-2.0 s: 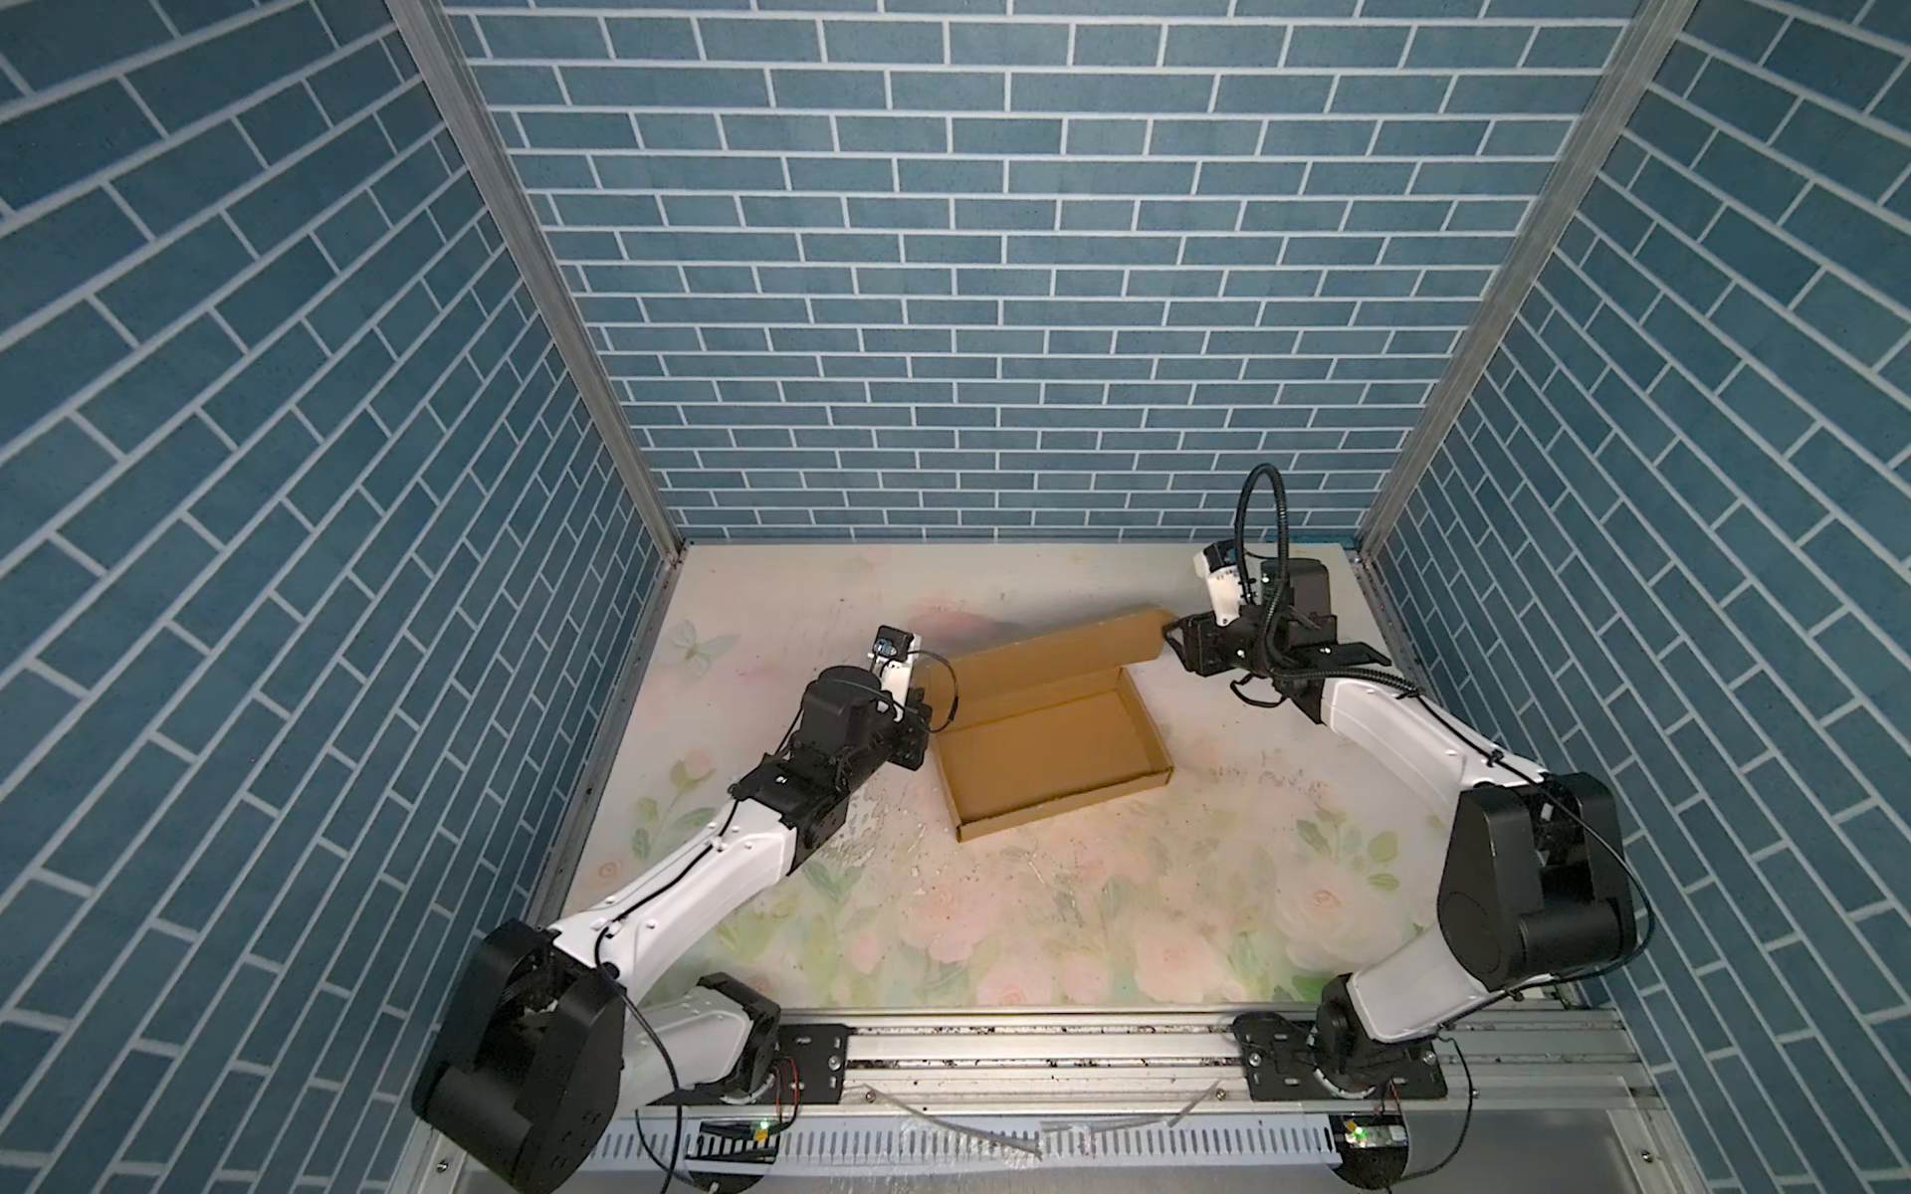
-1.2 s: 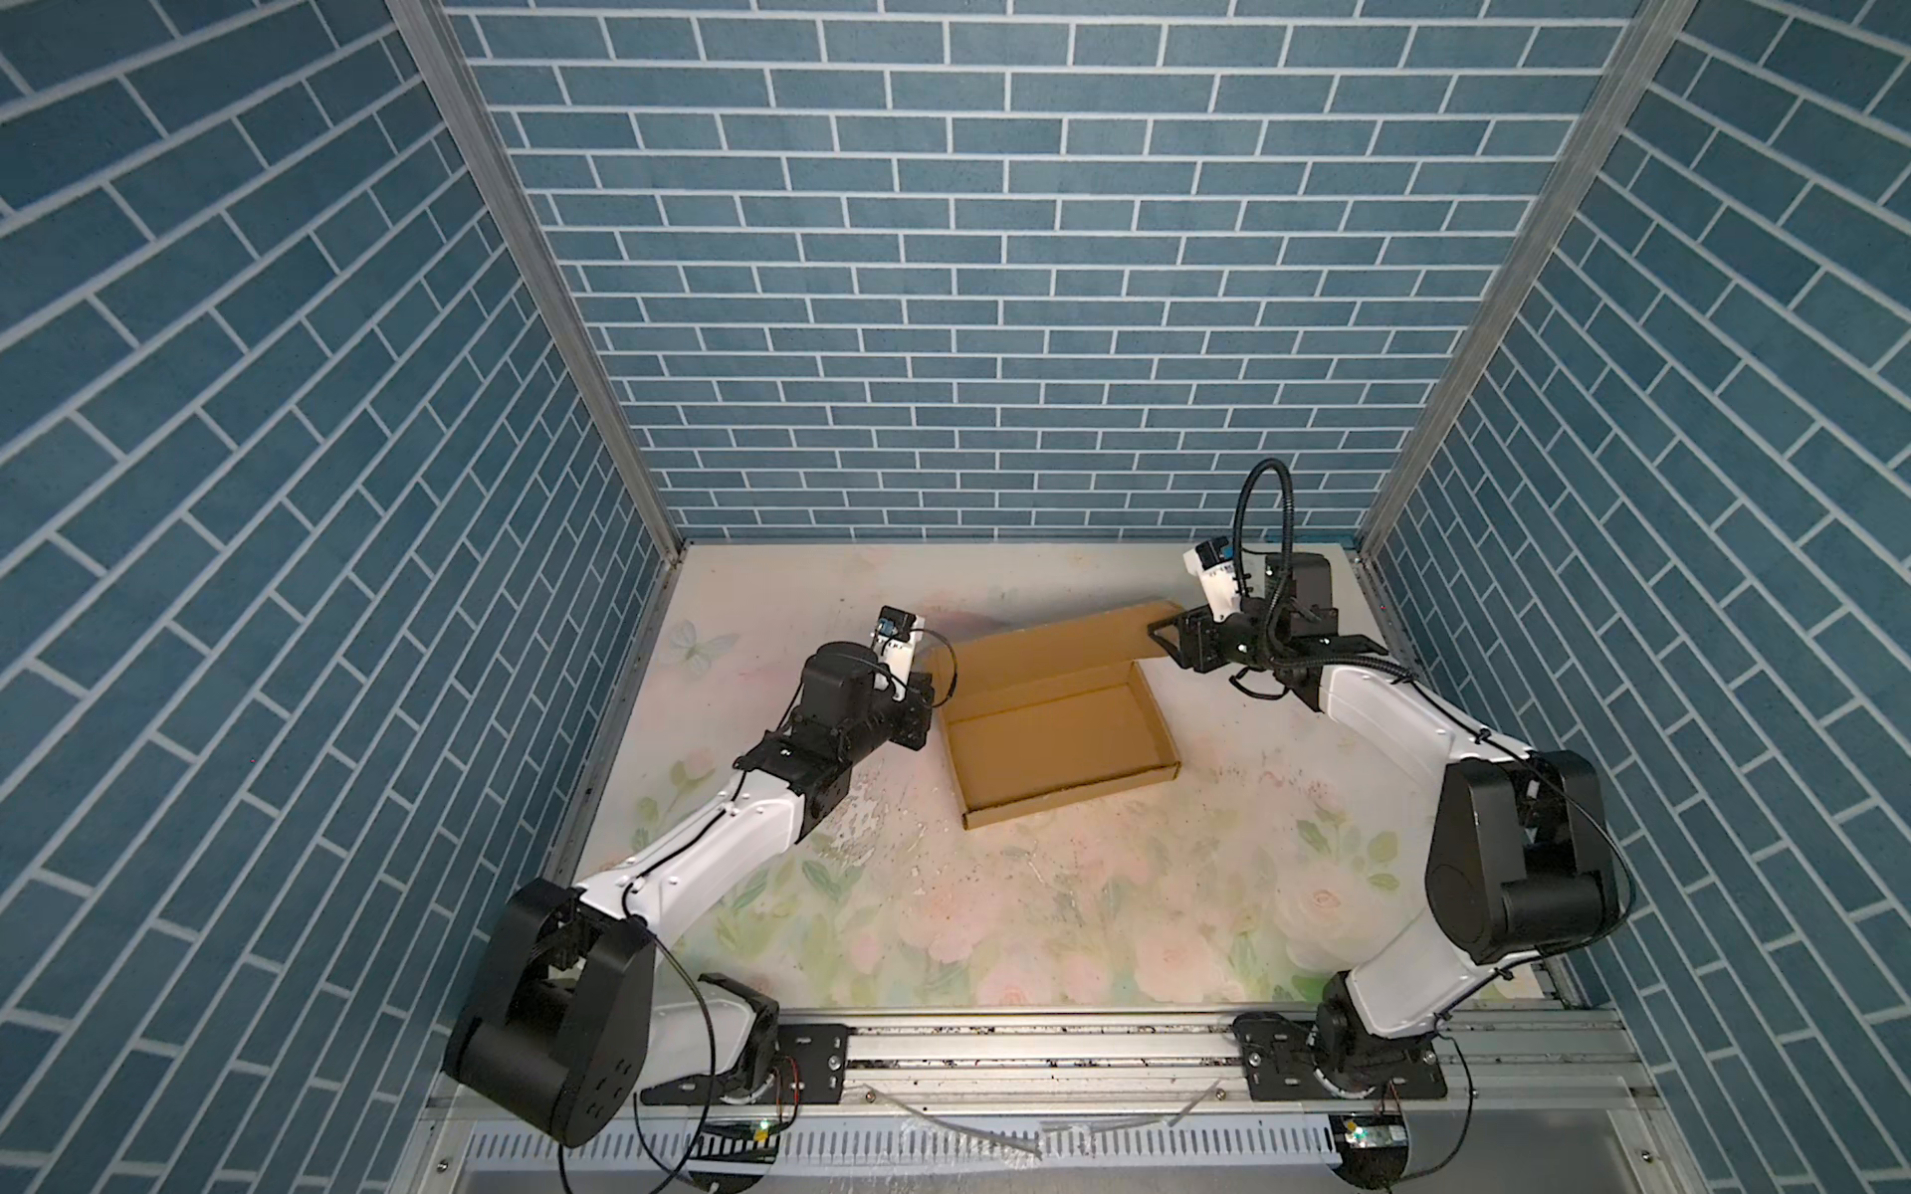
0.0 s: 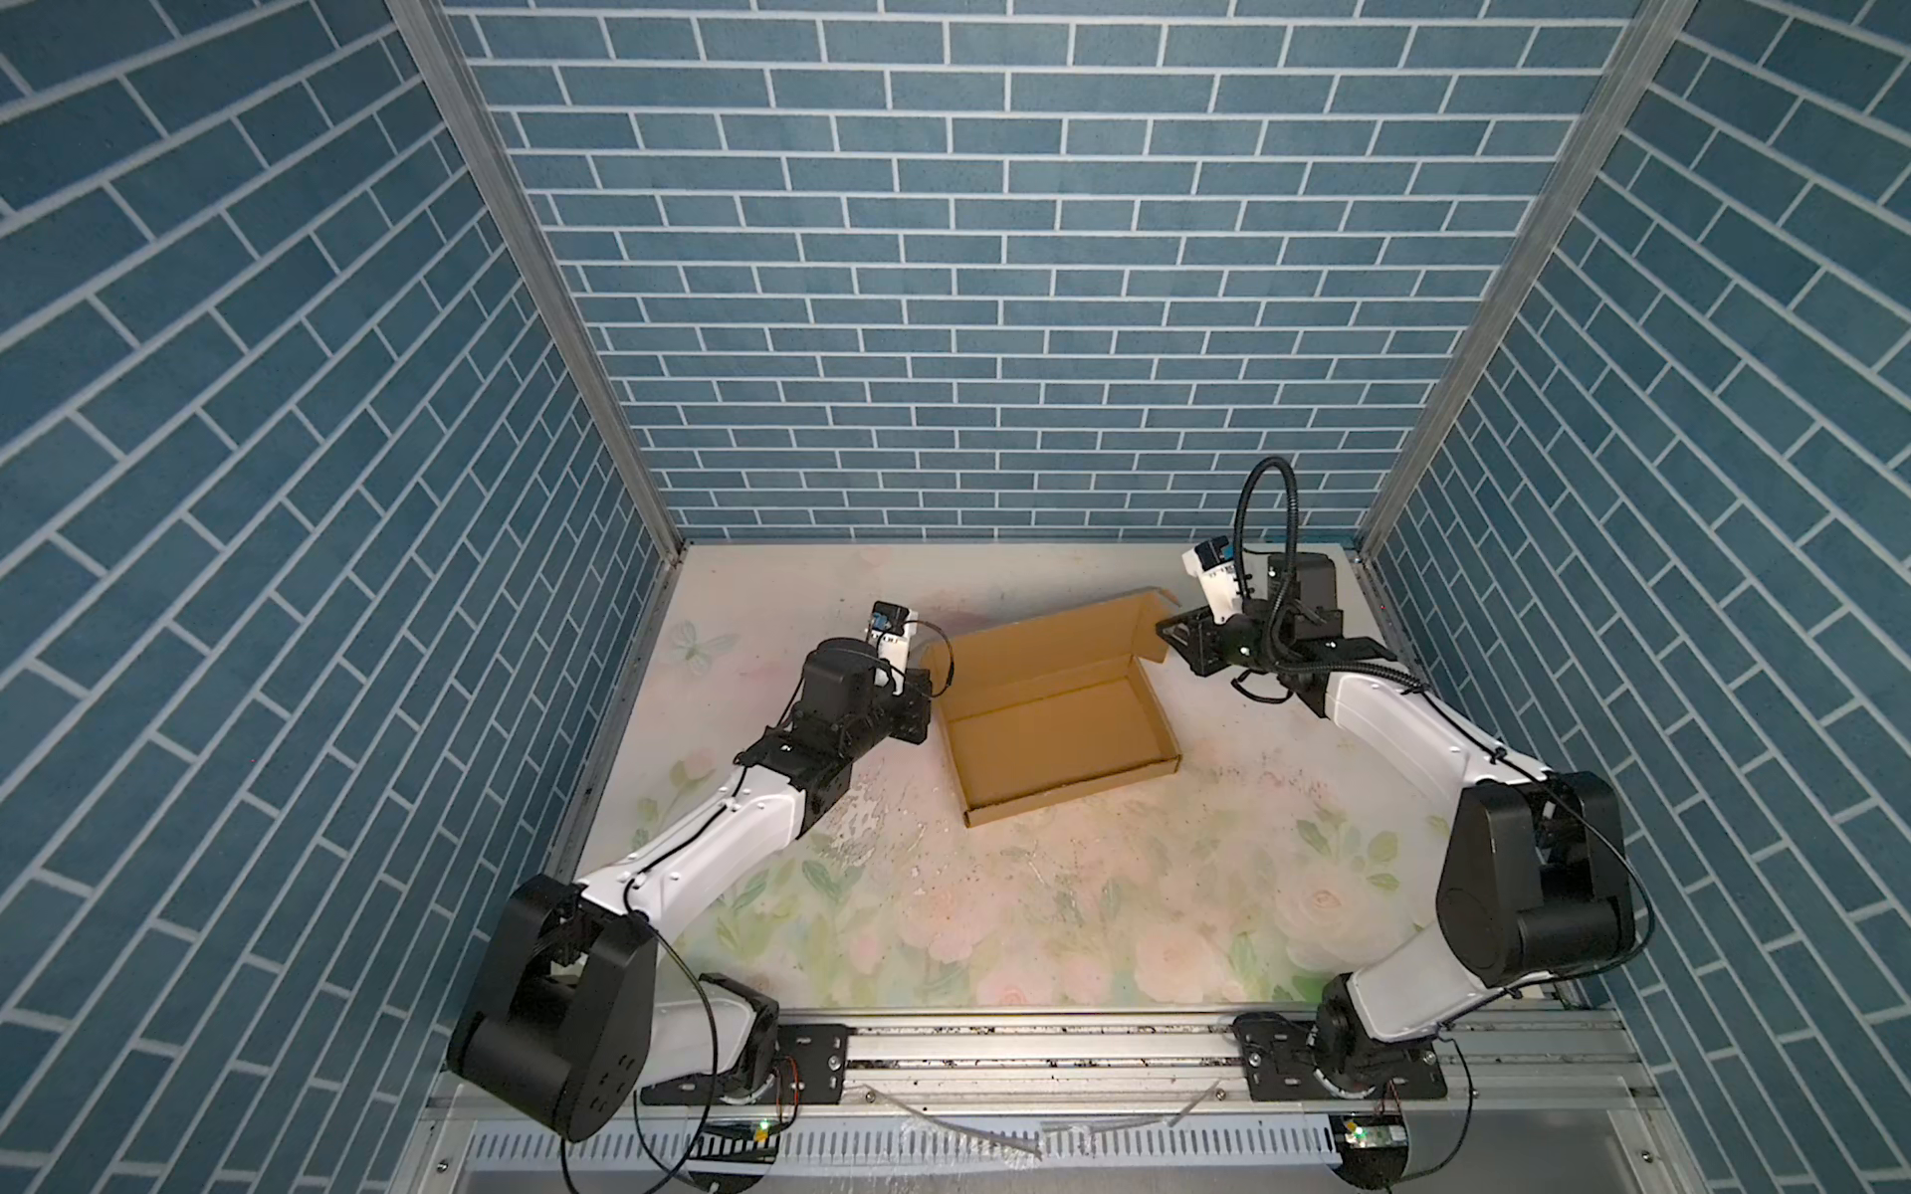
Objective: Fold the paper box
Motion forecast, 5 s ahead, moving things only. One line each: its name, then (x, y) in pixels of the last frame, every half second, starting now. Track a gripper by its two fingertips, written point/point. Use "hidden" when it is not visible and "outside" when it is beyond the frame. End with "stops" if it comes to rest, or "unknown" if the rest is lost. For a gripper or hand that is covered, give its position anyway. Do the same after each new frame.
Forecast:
brown cardboard box: (1054, 707) (1050, 713) (1050, 720) (1055, 729) (1057, 734) (1057, 732) (1056, 721) (1026, 731) stops
robot's left gripper: (926, 674)/(927, 675) (927, 670)/(928, 670) (937, 672)/(938, 672) (946, 690)/(947, 690) (952, 710)/(953, 710) (955, 711)/(955, 711) (951, 731)/(952, 731) (921, 745)/(922, 745) (895, 759)/(920, 757) (892, 778)/(923, 777) (848, 771)/(888, 769)
robot's right gripper: (1156, 628)/(1165, 625) (1137, 653)/(1147, 649) (1136, 672)/(1147, 667) (1142, 689)/(1155, 684) (1142, 706)/(1157, 701) (1141, 705)/(1156, 700) (1138, 705)/(1155, 699) (1140, 736)/(1169, 724) (1159, 739)/(1191, 727) (1138, 679)/(1170, 669) (1091, 713)/(1119, 704)

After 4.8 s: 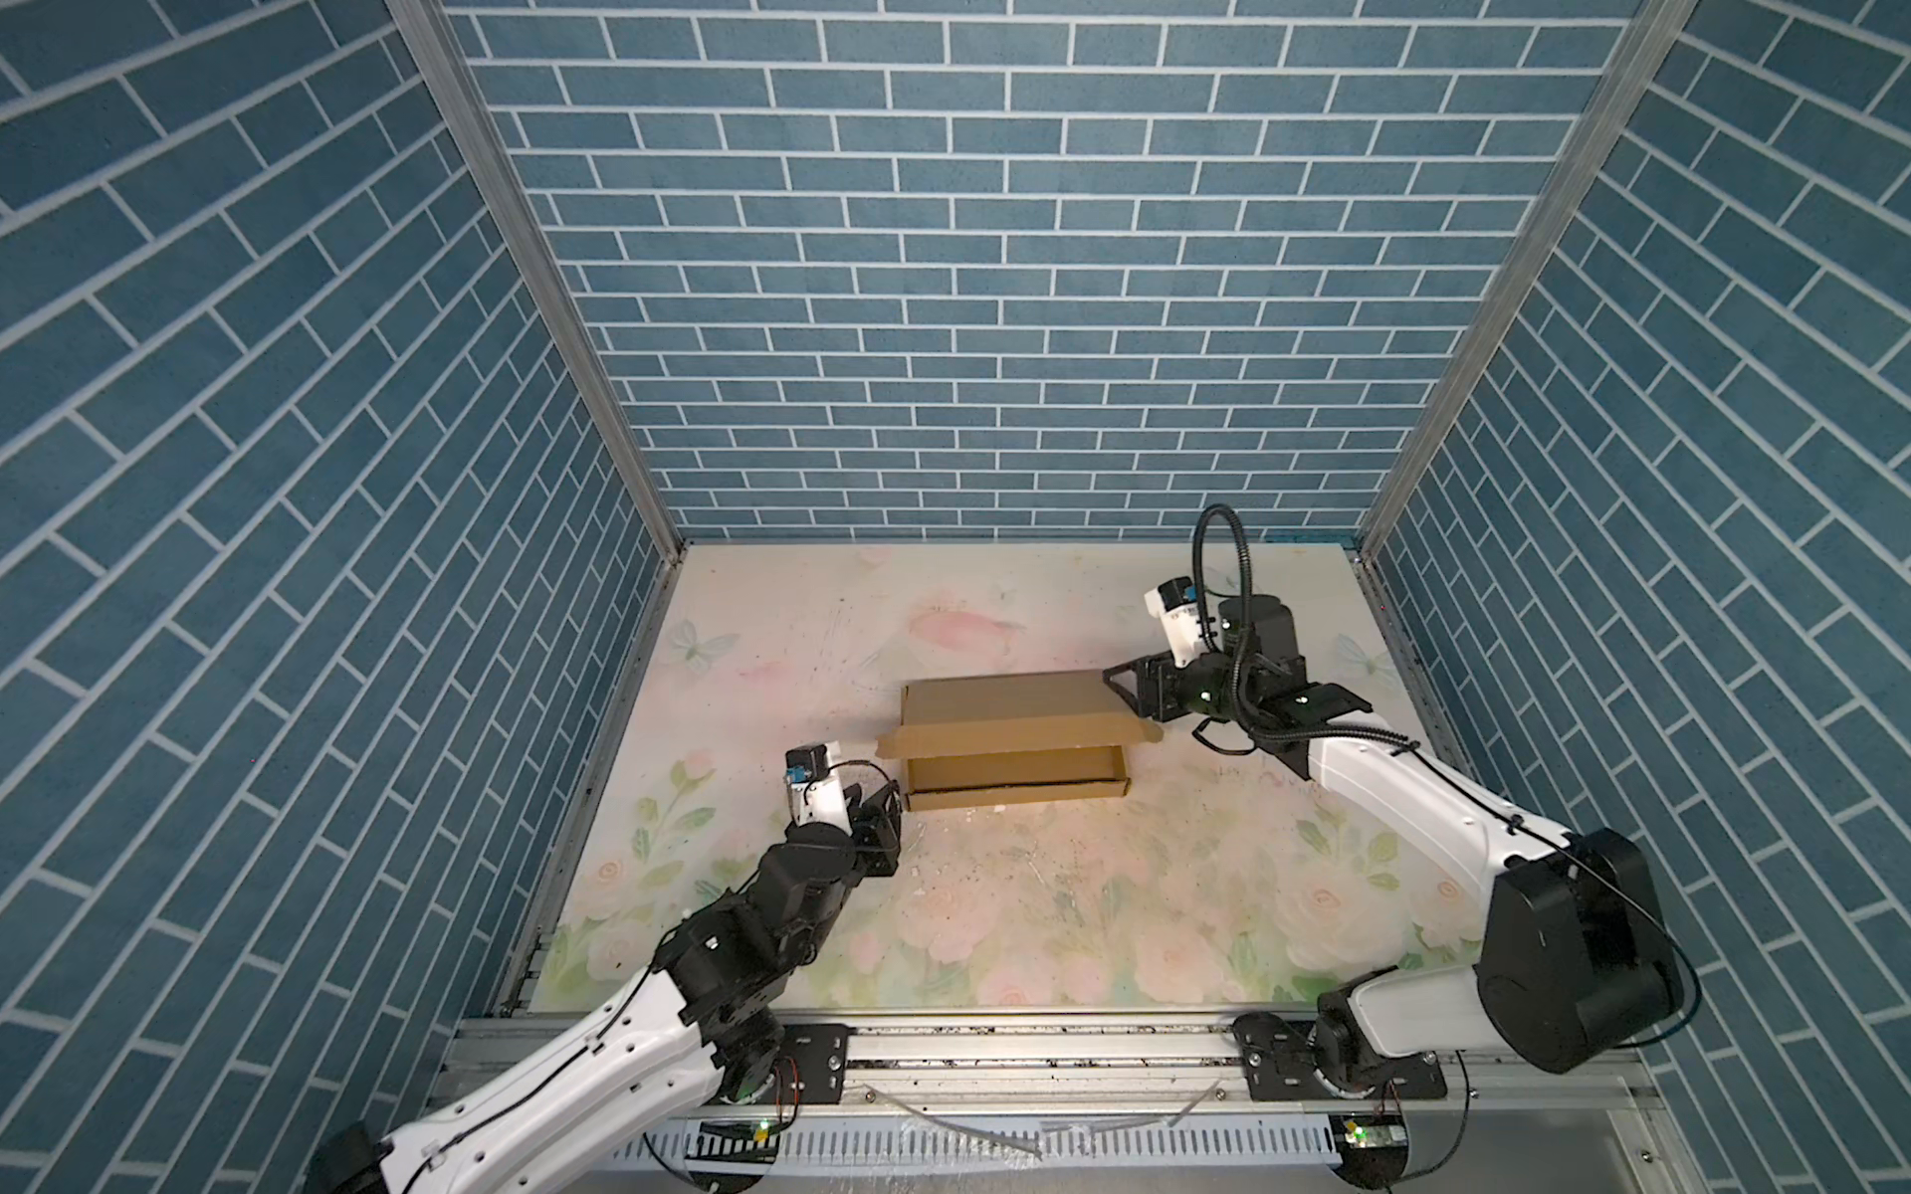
robot's left gripper: (864, 789)/(897, 787) (865, 742)/(907, 742) (890, 762)/(924, 761) (898, 761)/(925, 759) (868, 739)/(895, 735) (895, 720)/(916, 716) stops
robot's right gripper: (1104, 676)/(1133, 668) (1104, 755)/(1131, 746) (1110, 759)/(1138, 751) (1114, 760)/(1142, 752) (1127, 731)/(1159, 724) (1144, 730)/(1176, 727) (1145, 716)/(1177, 719) (1134, 718)/(1163, 723) stops

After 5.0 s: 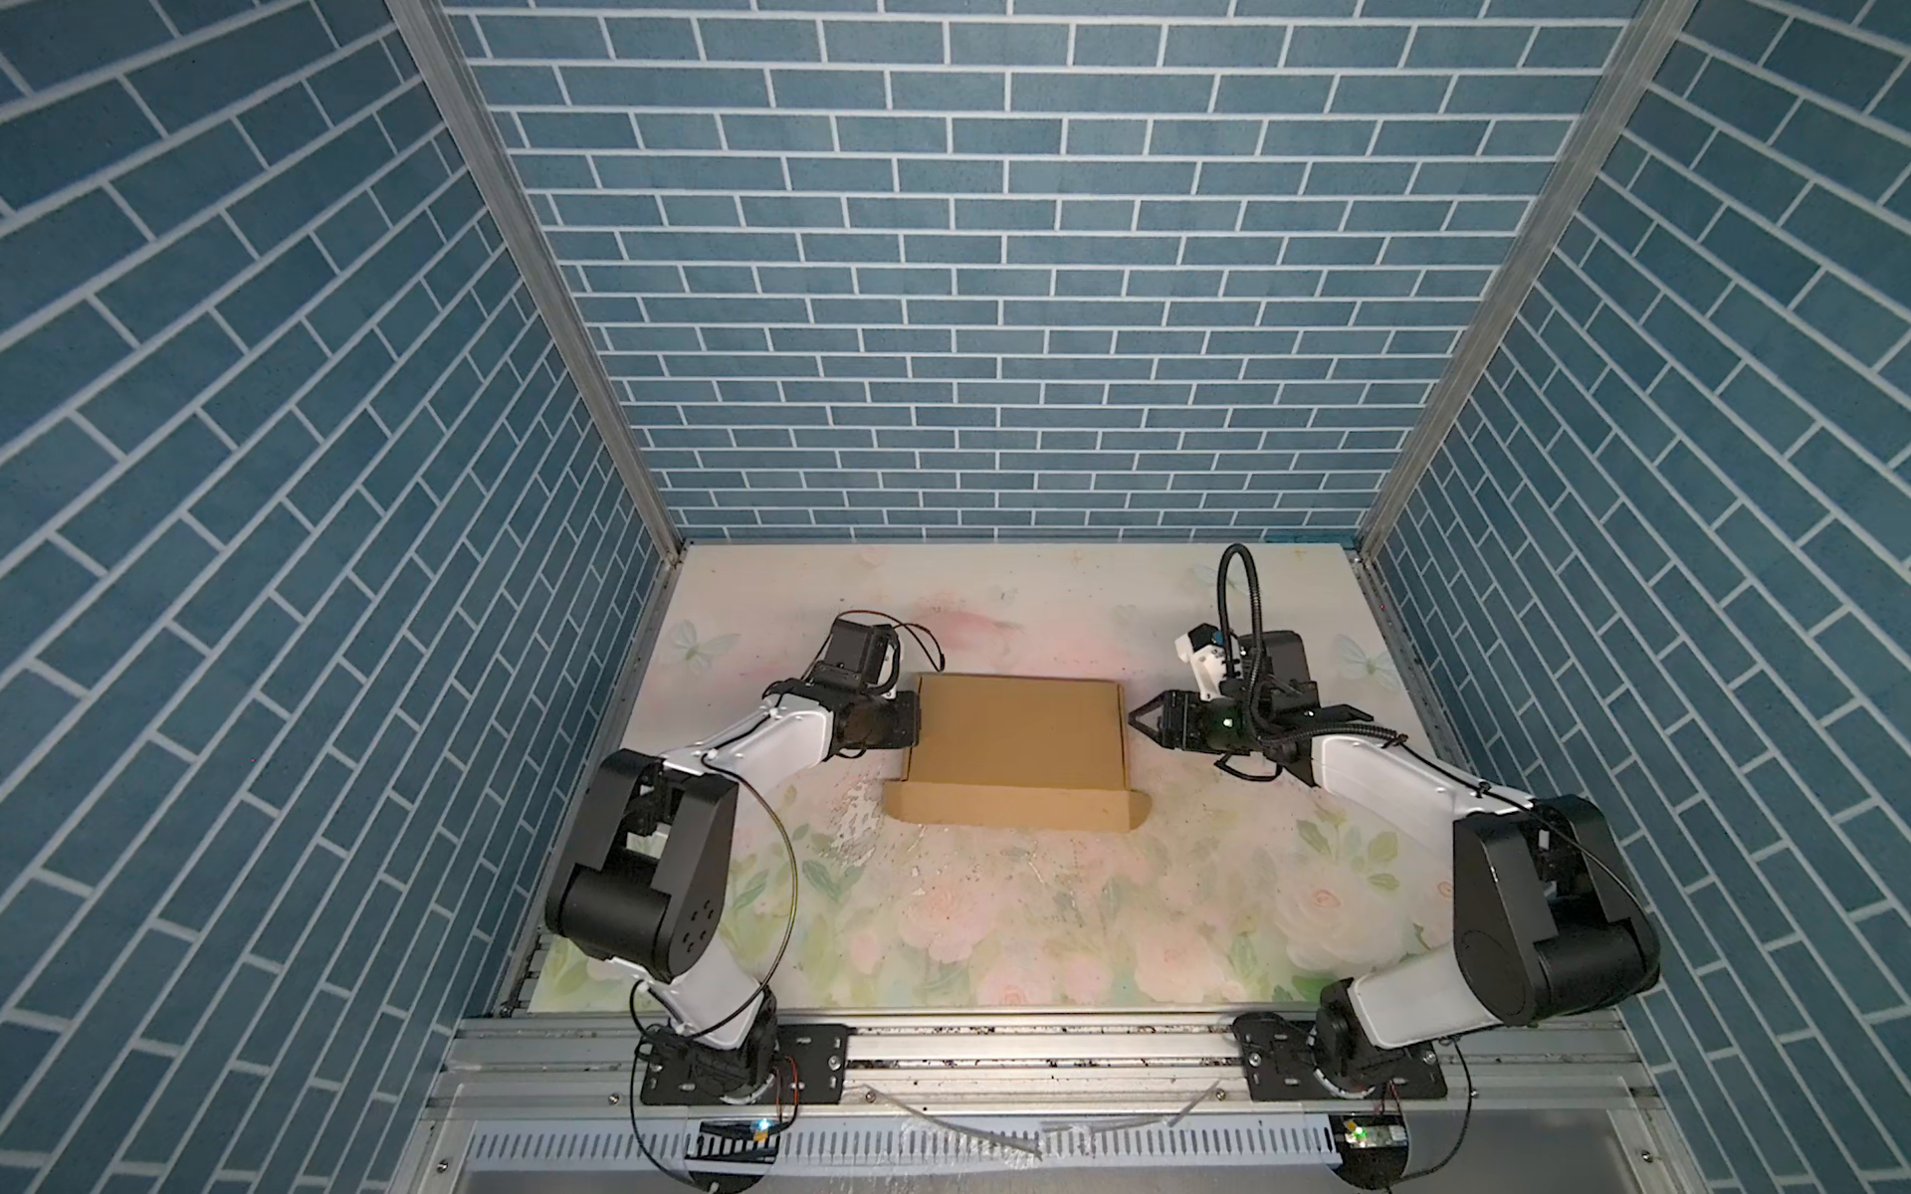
brown cardboard box: (1018, 749) (1018, 758) (1018, 760) (1018, 761) (1022, 753) (1024, 749) (1020, 746) (1016, 738) (1023, 721) (1033, 695) (1031, 690)
robot's left gripper: (909, 724)/(913, 724) (913, 722)/(913, 722) (915, 725)/(918, 725) (914, 724)/(916, 724) (915, 720)/(916, 720) (915, 718)/(916, 718) (913, 718)/(917, 717) (894, 711)/(921, 708) (856, 684)/(885, 674) (889, 664)/(916, 647) (900, 665)/(921, 647)
robot's right gripper: (1132, 718)/(1159, 722) (1132, 717)/(1159, 722) (1132, 717)/(1159, 722) (1136, 719)/(1168, 728) (1118, 737)/(1145, 756) (1106, 733)/(1126, 755) (1092, 726)/(1107, 746) (1092, 723)/(1103, 739) (1105, 696)/(1113, 711) (1118, 666)/(1126, 678) (1118, 653)/(1124, 666)

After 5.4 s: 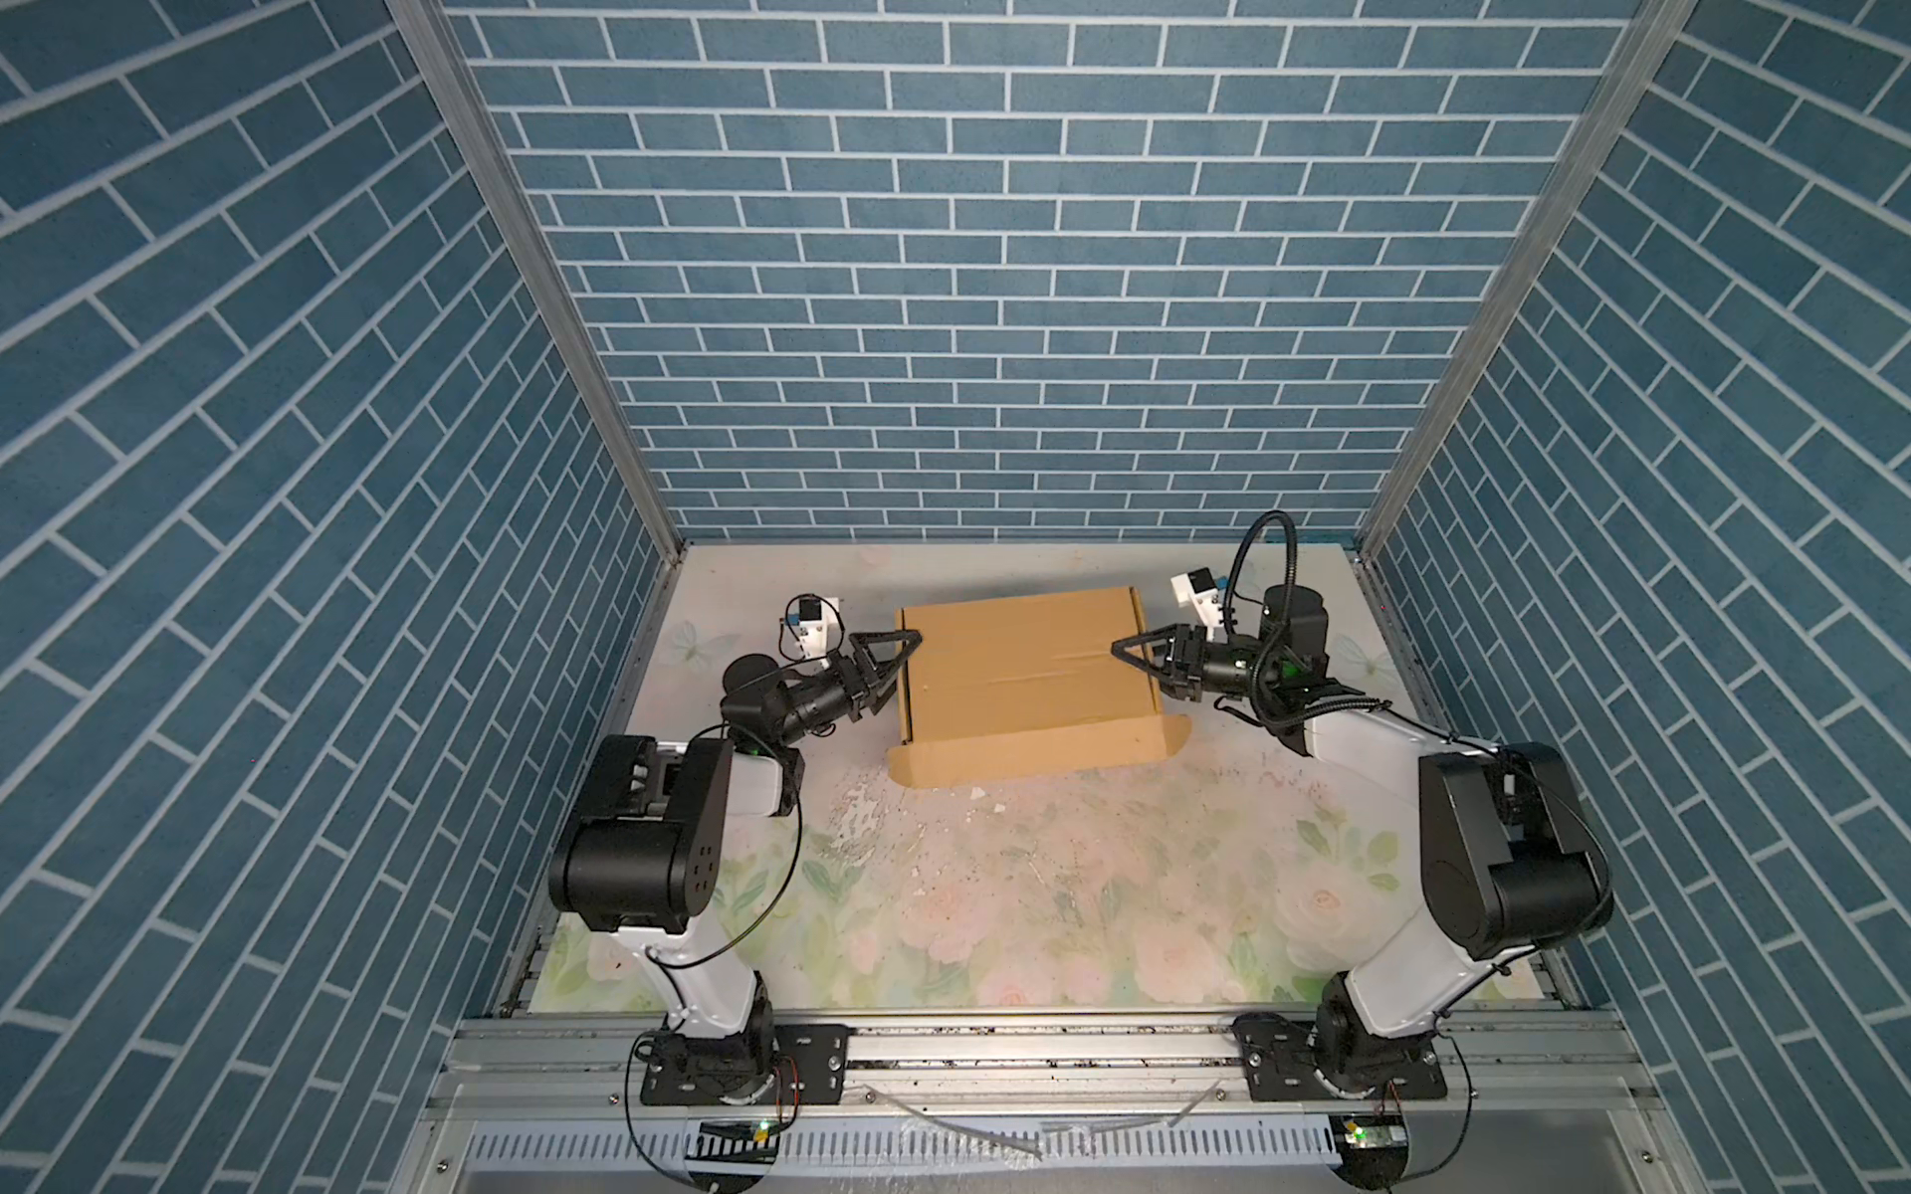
brown cardboard box: (1030, 687) (1028, 676) (1027, 675) (1007, 654) (993, 645) (991, 646) (1034, 663) (1048, 672) (1055, 678) (1072, 681) (1078, 684)
robot's left gripper: (913, 661)/(918, 637) (935, 662)/(940, 645) (937, 657)/(942, 644) (923, 649)/(925, 634) (907, 652)/(906, 626) (907, 670)/(904, 636) (950, 689)/(946, 652) (960, 707)/(954, 669) (966, 713)/(960, 674) (978, 711)/(977, 671) (986, 717)/(985, 676)
robot's right gripper: (1115, 646)/(1119, 658) (1113, 634)/(1116, 647) (1111, 633)/(1115, 649) (1152, 621)/(1158, 640) (1184, 644)/(1219, 630) (1166, 684)/(1196, 653) (1149, 684)/(1172, 646) (1150, 668)/(1164, 623) (1163, 672)/(1170, 623) (1167, 686)/(1172, 635) (1172, 692)/(1180, 636)

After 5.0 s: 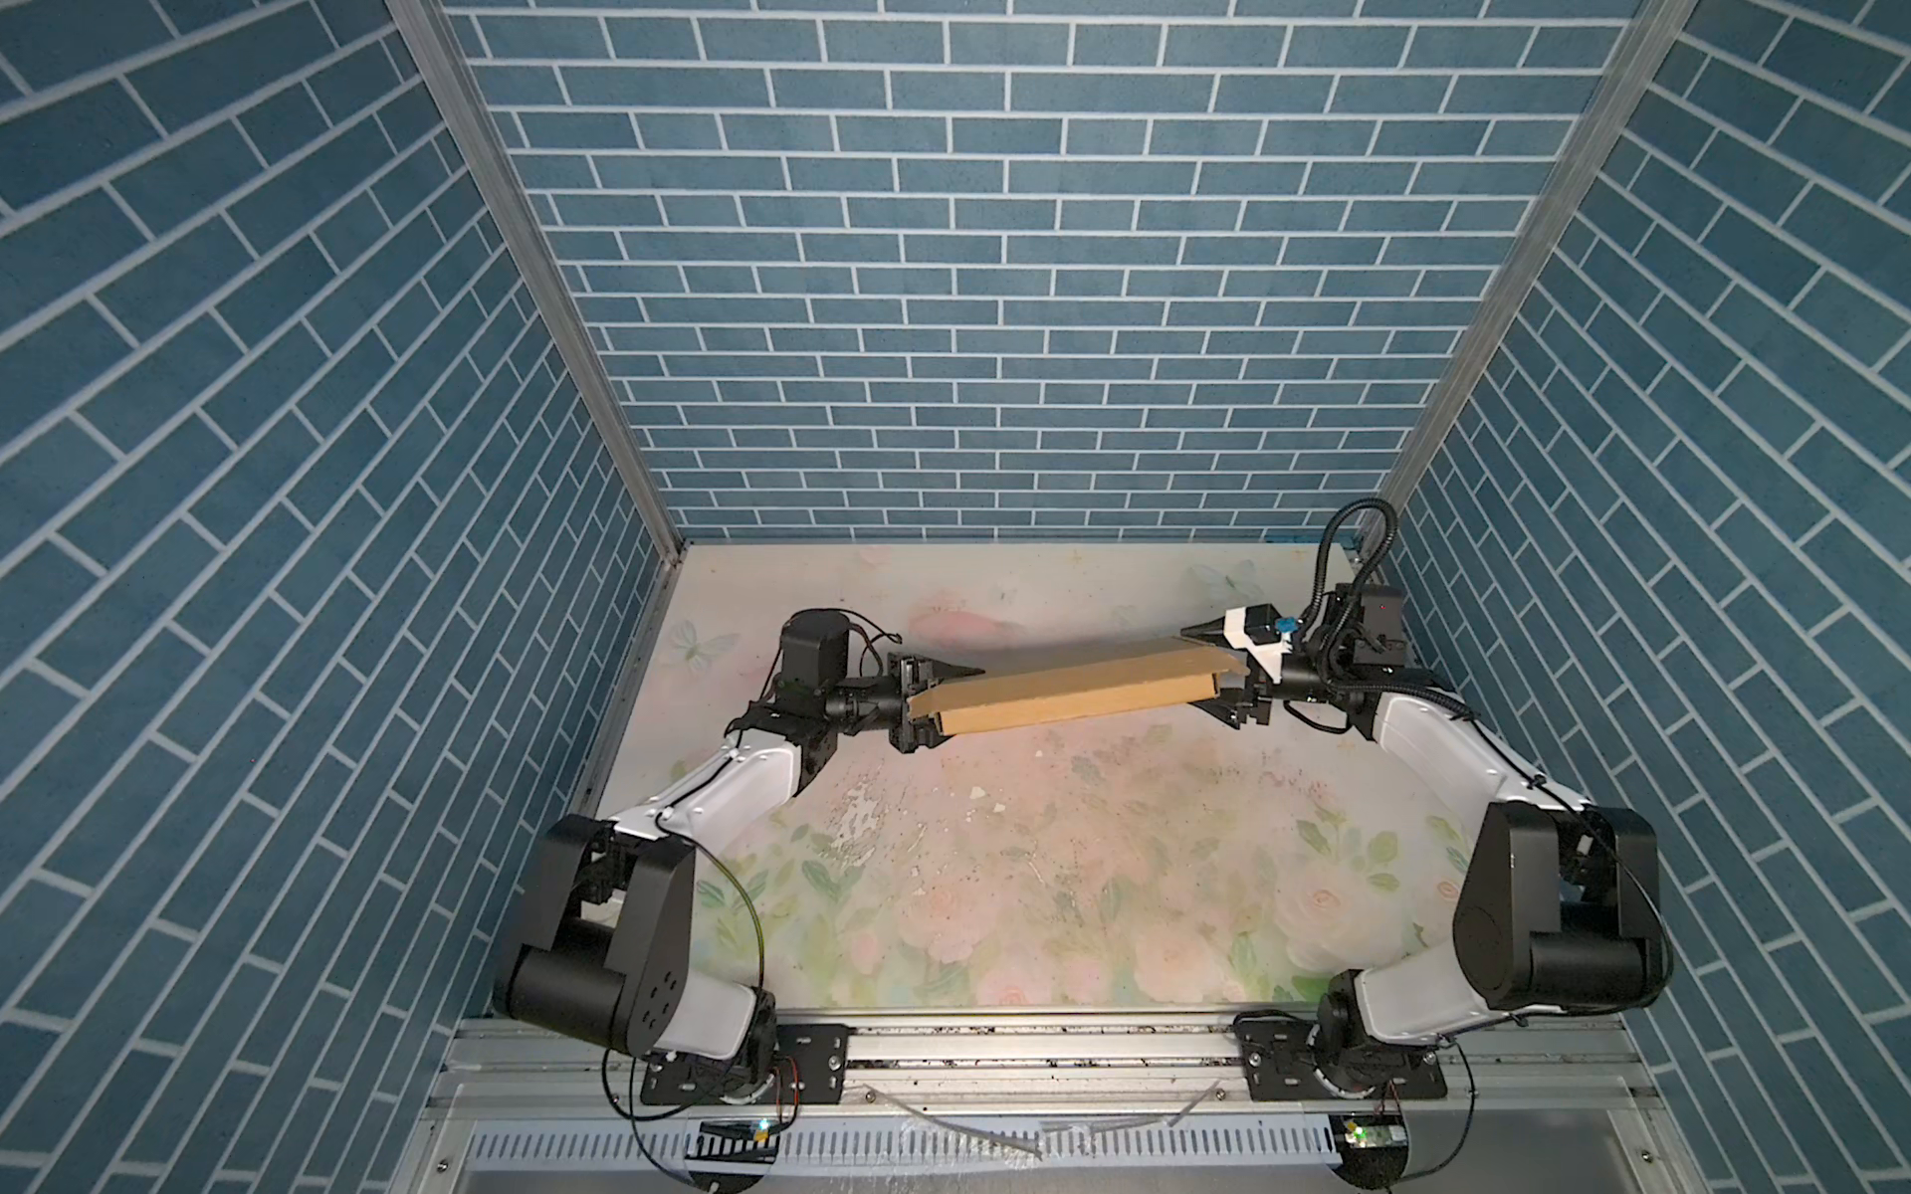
brown cardboard box: (1078, 684) (1081, 684) (1081, 679) (1081, 674) (1078, 669) (1074, 666) (1075, 664) (1086, 660) (1085, 664) (1069, 678) (1033, 707)
robot's left gripper: (985, 717)/(984, 676) (992, 715)/(991, 674) (995, 710)/(994, 669) (998, 705)/(997, 665) (998, 702)/(997, 658) (998, 698)/(996, 645) (994, 699)/(992, 640) (989, 682)/(985, 620) (900, 680)/(893, 622) (845, 646)/(844, 599) (807, 630)/(818, 595)
robot's right gripper: (1172, 691)/(1180, 635) (1174, 688)/(1181, 631) (1175, 685)/(1181, 629) (1176, 681)/(1182, 629) (1179, 680)/(1185, 630) (1179, 683)/(1184, 635) (1181, 682)/(1187, 635) (1190, 681)/(1197, 635) (1199, 676)/(1208, 634) (1176, 697)/(1183, 656) (1137, 729)/(1144, 694)

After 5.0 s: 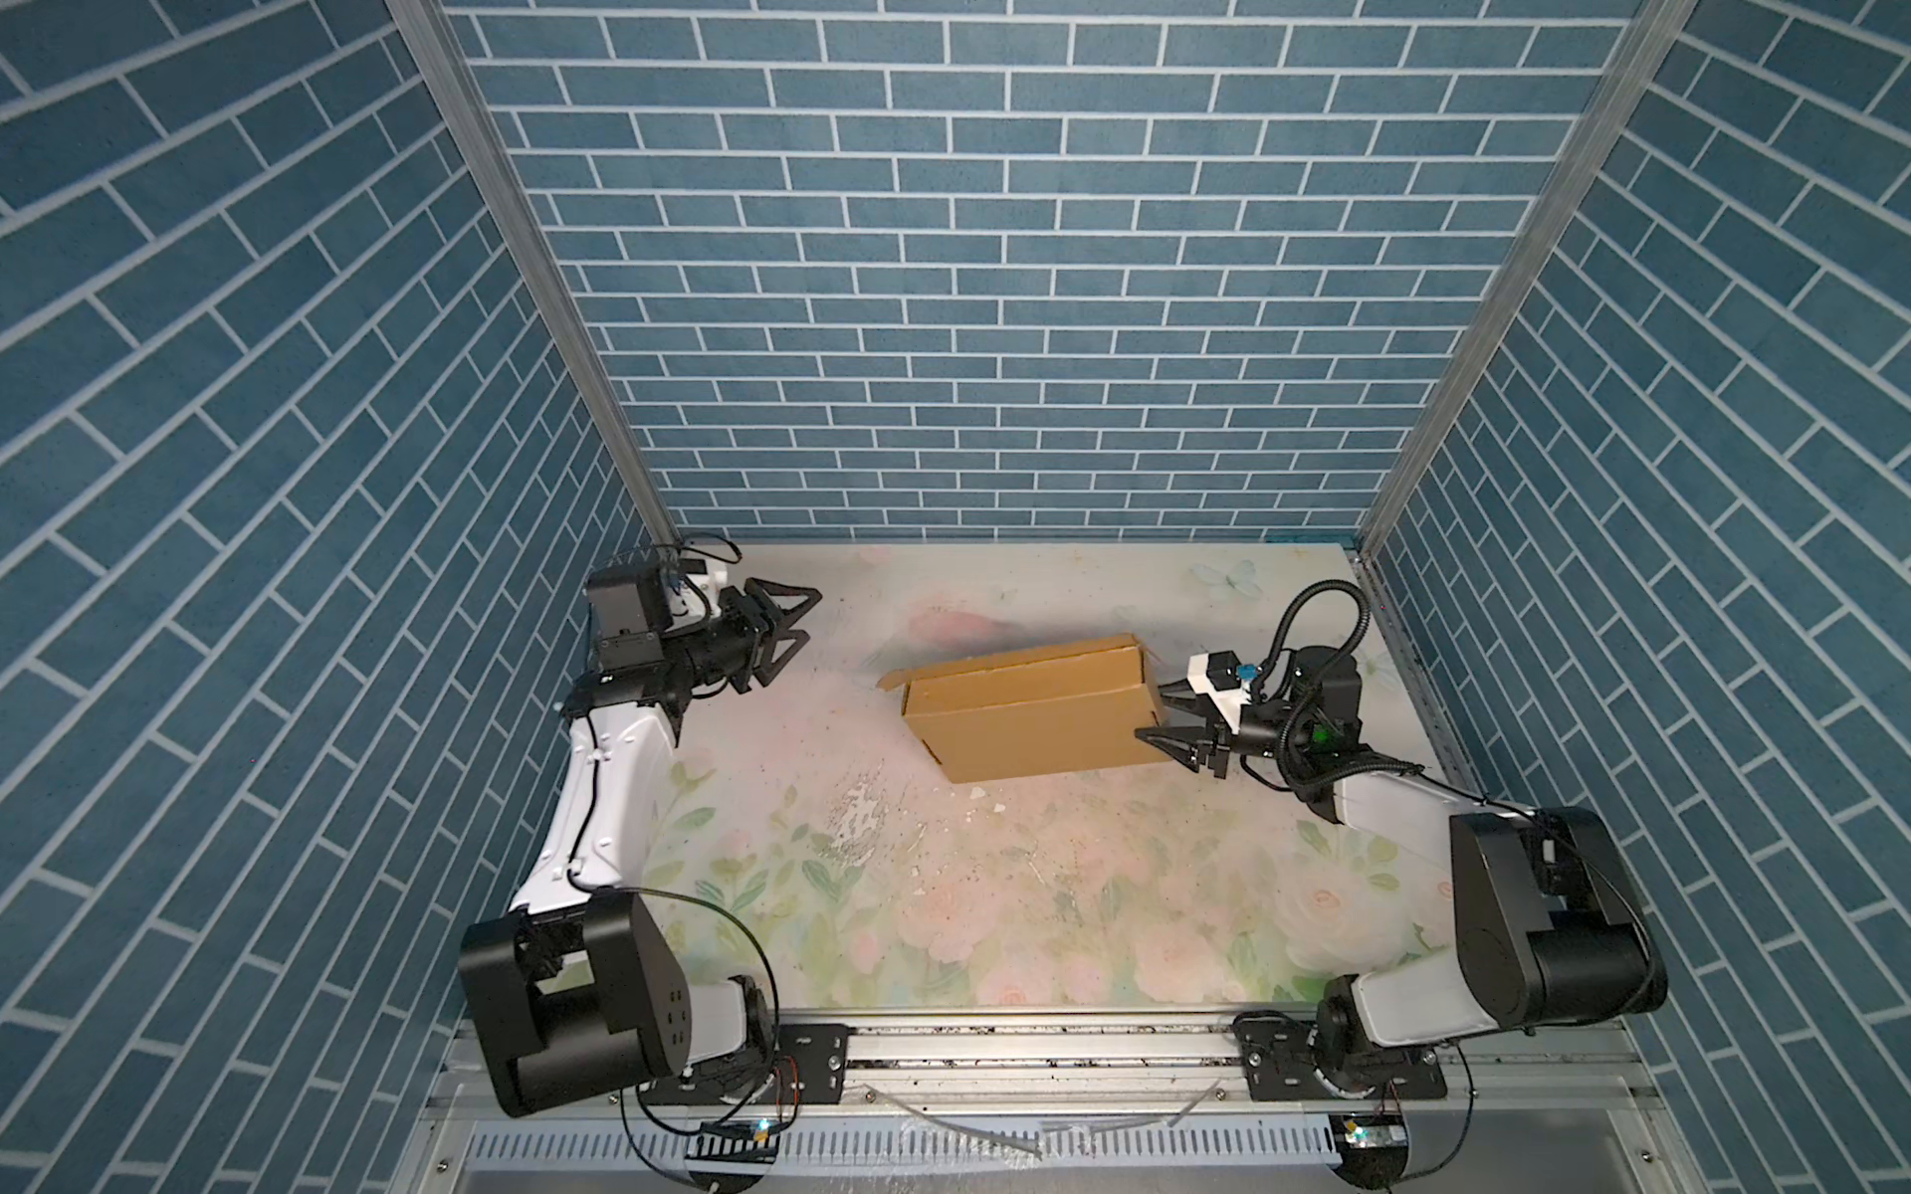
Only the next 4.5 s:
robot's left gripper: (807, 630)/(818, 595) (815, 650)/(843, 629) (857, 665)/(895, 668) (865, 661)/(900, 670) (882, 660)/(910, 668) (891, 668)/(909, 673) (894, 672)/(906, 675) stops

